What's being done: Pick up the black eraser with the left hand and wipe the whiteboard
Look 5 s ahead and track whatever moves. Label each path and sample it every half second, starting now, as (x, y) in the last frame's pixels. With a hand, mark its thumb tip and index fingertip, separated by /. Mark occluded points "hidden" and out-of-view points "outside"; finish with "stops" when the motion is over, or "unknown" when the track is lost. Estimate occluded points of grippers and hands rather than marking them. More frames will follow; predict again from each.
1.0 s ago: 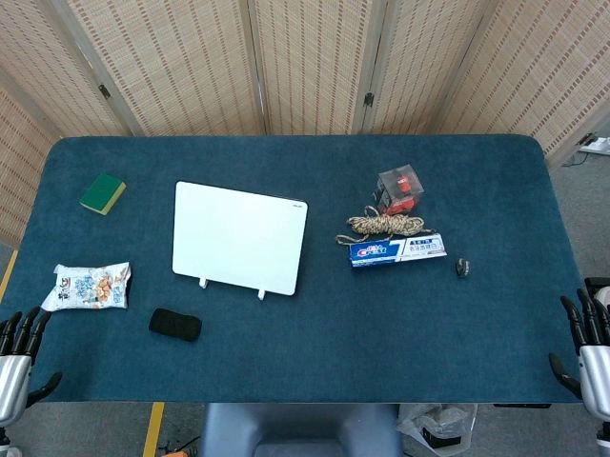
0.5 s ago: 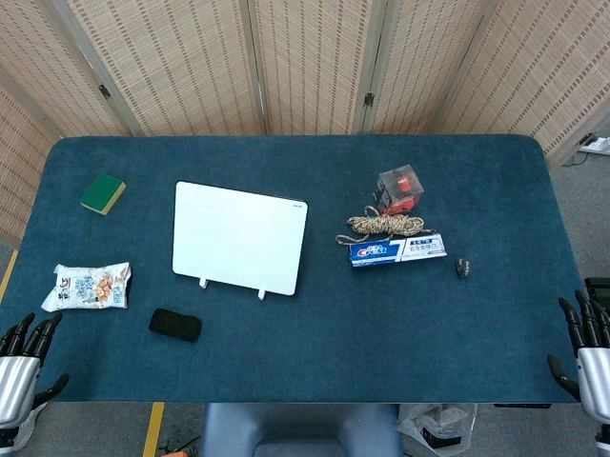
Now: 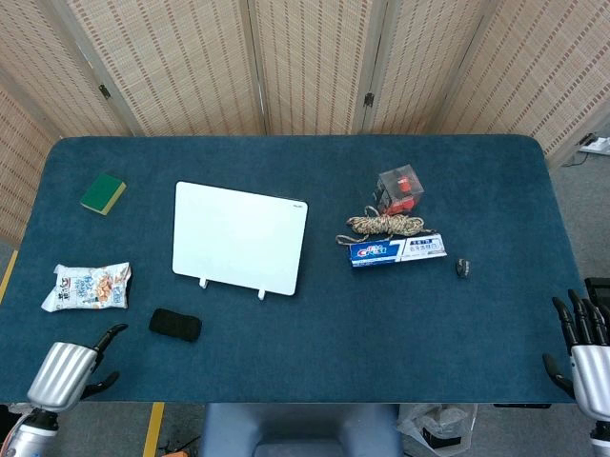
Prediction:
black eraser: (175, 325) (175, 325) (175, 325) (175, 325) (173, 322) (168, 305) (186, 281) (220, 256) (234, 248) (240, 247) (240, 247)
left robot hand: (117, 373)/(126, 326) (159, 360)/(170, 314) (173, 353)/(185, 312) (174, 346)/(185, 310) (172, 338)/(179, 310) (172, 319)/(172, 294) (190, 295)/(186, 269) (224, 268)/(221, 245) (238, 259)/(238, 234) (242, 259)/(245, 232) (231, 288)/(241, 246)

